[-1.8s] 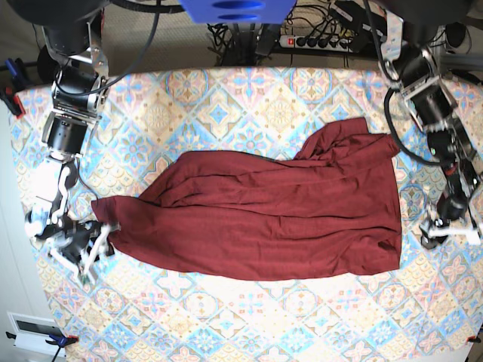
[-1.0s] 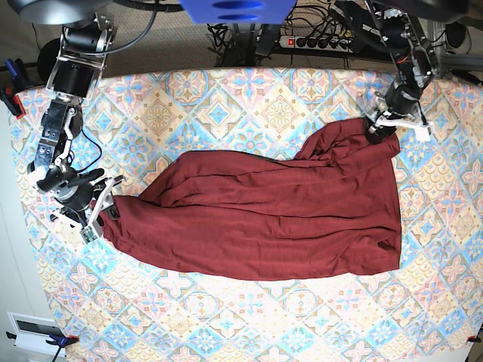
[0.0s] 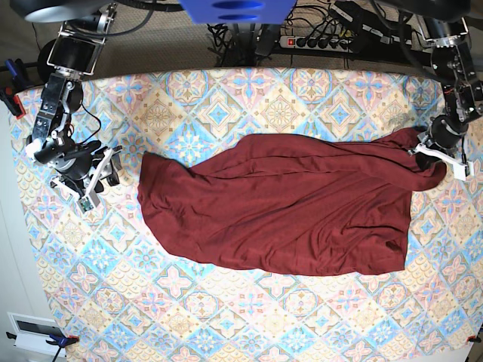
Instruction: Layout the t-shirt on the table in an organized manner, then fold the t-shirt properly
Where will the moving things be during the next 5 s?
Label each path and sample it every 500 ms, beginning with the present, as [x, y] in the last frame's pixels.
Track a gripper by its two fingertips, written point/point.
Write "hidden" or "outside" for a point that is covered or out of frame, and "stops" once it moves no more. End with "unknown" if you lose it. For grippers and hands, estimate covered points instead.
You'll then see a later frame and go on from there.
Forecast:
robot's left gripper: [421, 167]/[419, 167] [425, 166]/[424, 167] [425, 161]/[423, 161] [421, 158]/[419, 159] [421, 155]/[419, 156] [421, 155]/[419, 156] [417, 154]/[416, 155] [416, 151]/[415, 151] [412, 145]/[411, 145] stops
robot's right gripper: [115, 177]/[103, 183] [142, 142]/[130, 149] [141, 183]/[129, 189] [137, 186]/[125, 191] [146, 183]/[130, 191] [152, 181]/[136, 188] [157, 197]/[155, 198] [125, 243]/[123, 243] [143, 265]/[141, 266] [130, 245]/[118, 249] [136, 209]/[123, 211]

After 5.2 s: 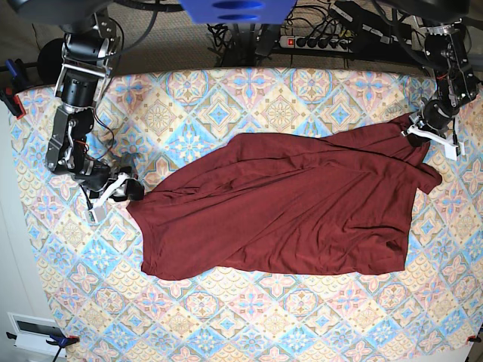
dark red t-shirt: [286, 205] [286, 205] [286, 205] [286, 205] [286, 205] [286, 205] [285, 203] [297, 195] [302, 192] stops
robot's left gripper: [412, 146]/[411, 146] [412, 146]/[411, 146] [412, 146]/[411, 147] [412, 146]/[411, 146] [412, 146]/[411, 146] [412, 146]/[411, 146] [413, 144]/[412, 144] [436, 139]/[434, 139] [433, 139]/[432, 139] [429, 137]/[427, 137] [429, 138]/[427, 138]
robot's right gripper: [142, 196]/[128, 196] [154, 203]/[141, 204] [162, 208]/[154, 208] [146, 201]/[134, 200] [152, 199]/[141, 197] [157, 195]/[156, 195] [135, 182]/[134, 182] [104, 159]/[103, 159] [139, 176]/[131, 178] [163, 168]/[154, 170] [189, 178]/[181, 180]

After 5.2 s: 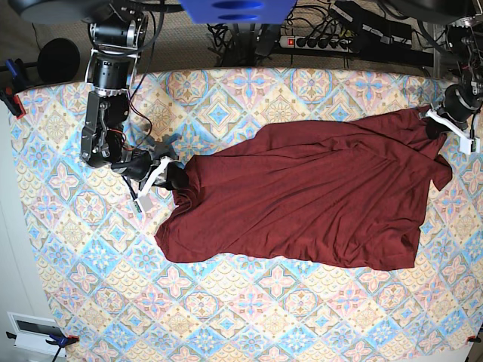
dark red t-shirt: [305, 192] [305, 192] [305, 192] [305, 192] [305, 192] [293, 187] [277, 178] [272, 170] [270, 165] stops
robot's left gripper: [429, 138]/[428, 138] [429, 138]/[428, 138] [425, 136]/[423, 137] [425, 137]/[423, 137] [425, 136]/[423, 136] [426, 137]/[425, 137] [431, 135]/[429, 135] [428, 129]/[426, 129] [425, 110]/[418, 109] [446, 134]/[432, 137] [397, 161]/[381, 163]
robot's right gripper: [186, 179]/[180, 181] [181, 191]/[176, 192] [186, 177]/[175, 180] [189, 181]/[177, 184] [190, 179]/[188, 179] [145, 167]/[144, 168] [99, 145]/[98, 145] [89, 138]/[88, 138] [94, 127]/[93, 127] stops

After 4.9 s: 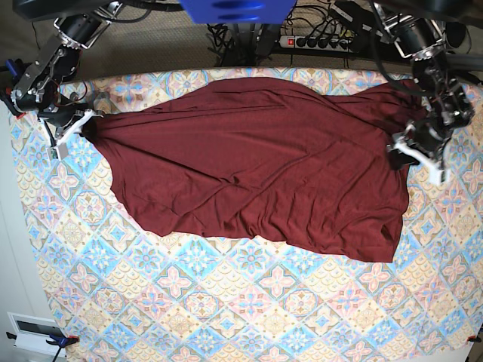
dark red t-shirt: [270, 163] [270, 163] [270, 164] [270, 167] [270, 167] [270, 168] [271, 170] [271, 172] [271, 173] [271, 173] [273, 176]
robot's left gripper: [407, 164]/[392, 167] [392, 160]/[392, 160] [366, 169]/[366, 169] [391, 149]/[378, 151] [350, 152]/[350, 152] [343, 186]/[342, 186] [358, 220]/[355, 220] [339, 188]/[323, 182] [236, 120]/[224, 104] [221, 111]/[215, 93] [208, 128]/[208, 127]
robot's right gripper: [93, 128]/[92, 128] [93, 127]/[92, 127] [93, 154]/[92, 154] [99, 152]/[94, 153] [97, 151]/[89, 152] [97, 152]/[88, 152] [98, 152]/[89, 153] [97, 146]/[84, 147] [97, 145]/[83, 147] [93, 149]/[78, 151] [93, 151]/[78, 152]

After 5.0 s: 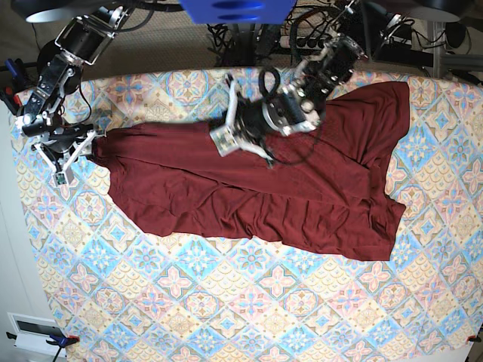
dark red t-shirt: [273, 176] [279, 185] [279, 185] [279, 185] [279, 185] [279, 185] [279, 185] [279, 185] [279, 185] [276, 185] [265, 186]
robot's left gripper: [210, 135]/[209, 134] [260, 205]/[260, 204] [268, 200]/[259, 194] [267, 199]/[257, 193] [267, 199]/[258, 192] [267, 198]/[258, 192] [268, 198]/[258, 192] [267, 198]/[257, 192] [267, 198]/[258, 192] [267, 198]/[258, 192] [249, 183]/[240, 175]
robot's right gripper: [93, 151]/[78, 153] [93, 149]/[78, 151] [138, 140]/[123, 149] [142, 129]/[128, 136] [144, 129]/[130, 136] [151, 130]/[137, 137] [154, 132]/[140, 138] [151, 140]/[136, 147] [159, 133]/[145, 139] [120, 134]/[120, 134] [74, 169]/[74, 169]

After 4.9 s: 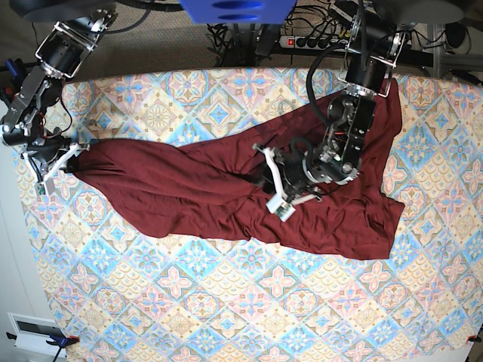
dark red t-shirt: [267, 186] [256, 186] [257, 186] [257, 185] [258, 185] [258, 185] [258, 185] [265, 185] [294, 185] stops
robot's left gripper: [257, 189]/[248, 181] [257, 177]/[248, 168] [311, 161]/[301, 153] [373, 176]/[363, 176] [362, 199]/[353, 201] [365, 196]/[349, 200] [384, 189]/[369, 195] [361, 196]/[360, 197] [401, 209]/[399, 210] [448, 182]/[433, 188] [435, 111]/[418, 112]
robot's right gripper: [75, 166]/[75, 166] [61, 179]/[56, 180] [85, 162]/[71, 165] [118, 160]/[105, 166] [117, 160]/[103, 167] [117, 160]/[103, 167] [117, 160]/[103, 167] [117, 160]/[104, 167] [120, 158]/[107, 165] [138, 159]/[126, 168] [168, 150]/[156, 162]

